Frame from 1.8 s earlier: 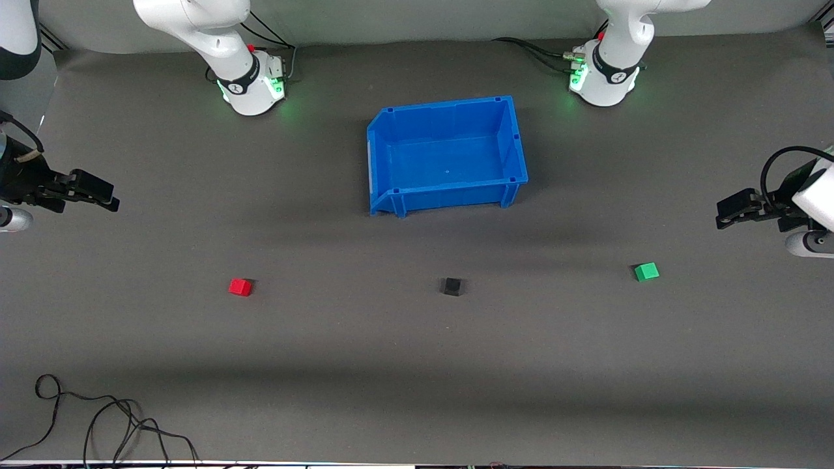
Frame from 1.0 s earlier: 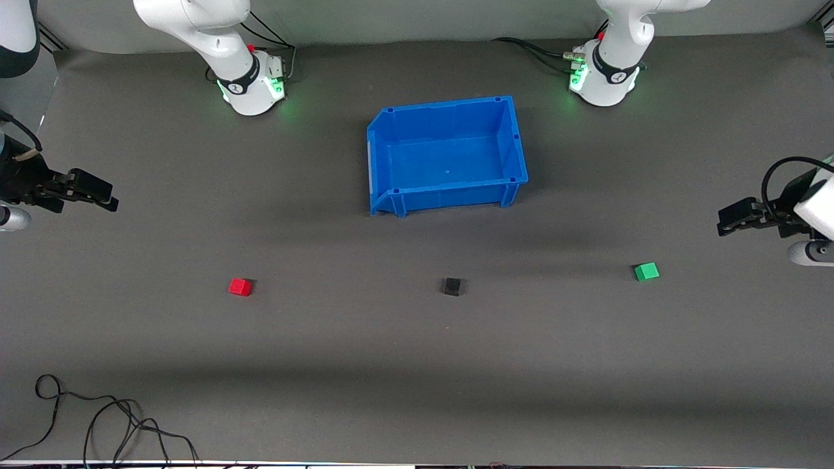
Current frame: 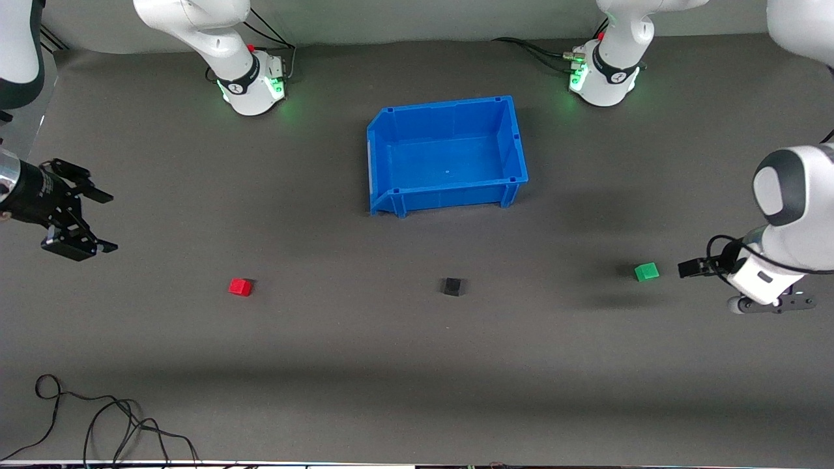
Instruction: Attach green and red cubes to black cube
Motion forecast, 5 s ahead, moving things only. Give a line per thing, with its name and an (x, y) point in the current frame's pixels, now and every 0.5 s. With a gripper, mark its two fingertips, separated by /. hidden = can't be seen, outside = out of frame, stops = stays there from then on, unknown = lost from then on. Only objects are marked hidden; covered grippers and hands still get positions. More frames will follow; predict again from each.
red cube: (240, 287) (240, 287) (240, 287) (240, 287) (240, 287) (240, 287) (240, 287) (240, 287) (243, 289) (280, 286) (339, 279)
green cube: (646, 271) (646, 271) (646, 271) (646, 271) (646, 271) (646, 271) (651, 276) (648, 290) (620, 296) (568, 299) (529, 309)
robot's left gripper: (681, 274)/(723, 269) (653, 287)/(687, 282) (639, 289)/(671, 283) (632, 283)/(663, 278) (634, 279)/(656, 276) (638, 278)/(652, 276) (644, 282)/(658, 279) (647, 301)/(662, 293) (615, 308)/(624, 295) (564, 308)/(568, 292) (540, 328)/(537, 313)
robot's right gripper: (111, 203)/(114, 248) (137, 221)/(131, 268) (176, 248)/(169, 290) (215, 263)/(204, 299) (238, 273)/(230, 306) (241, 273)/(235, 303) (241, 279)/(238, 298) (242, 281)/(240, 294) (243, 283)/(242, 297) (281, 282)/(283, 296) (336, 273)/(337, 288)

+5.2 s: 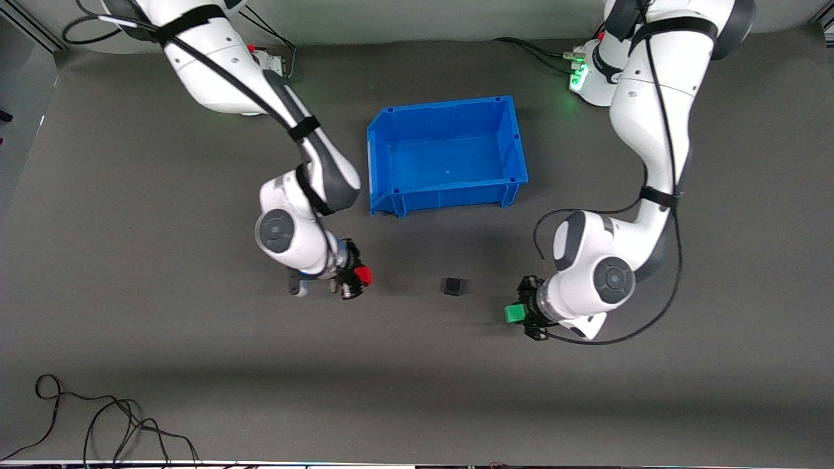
red cube: (361, 276) (397, 272) (415, 274) (424, 277) (434, 280) (438, 280) stops
green cube: (515, 313) (487, 301) (482, 293) (477, 291) (472, 289) stops
robot's left gripper: (520, 323)/(517, 307) (490, 310)/(487, 295) (484, 303)/(482, 289) (479, 300)/(477, 286) (473, 298)/(472, 284) (471, 297)/(470, 283) (470, 296)/(469, 282) (468, 295)/(467, 281) (468, 298)/(467, 277) (481, 306)/(478, 269) (565, 311)/(565, 270)
robot's right gripper: (360, 270)/(361, 285) (397, 267)/(397, 281) (416, 268)/(415, 282) (425, 274)/(423, 288) (435, 279)/(432, 293) (439, 275)/(437, 289) (433, 280)/(432, 293) (437, 279)/(436, 293) (436, 272)/(435, 302) (410, 279)/(415, 312) (355, 275)/(373, 307)

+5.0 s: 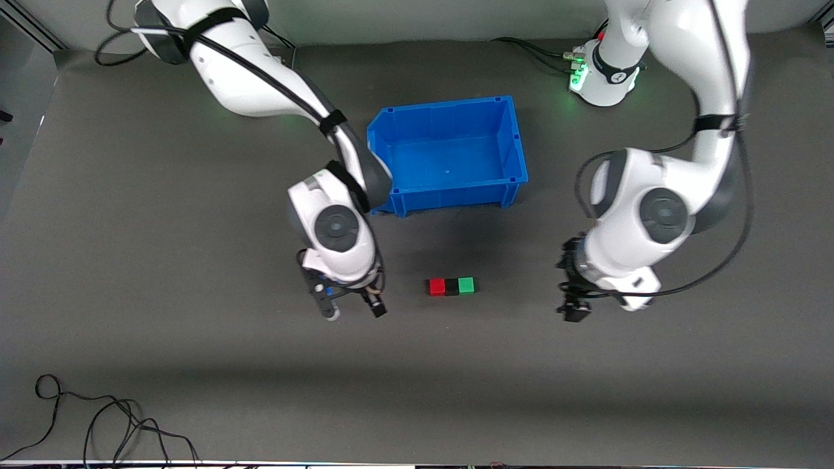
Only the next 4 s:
robot's left gripper: (560, 311)/(560, 270) (638, 291)/(656, 253) (697, 267)/(731, 239) (713, 259)/(748, 233) (724, 238)/(772, 228) (737, 195)/(795, 192) stops
robot's right gripper: (358, 275)/(376, 307) (276, 255)/(303, 287) (208, 232)/(244, 256) (108, 223)/(152, 233) (70, 204)/(118, 207) (58, 194)/(108, 195) (59, 191)/(109, 191) stops

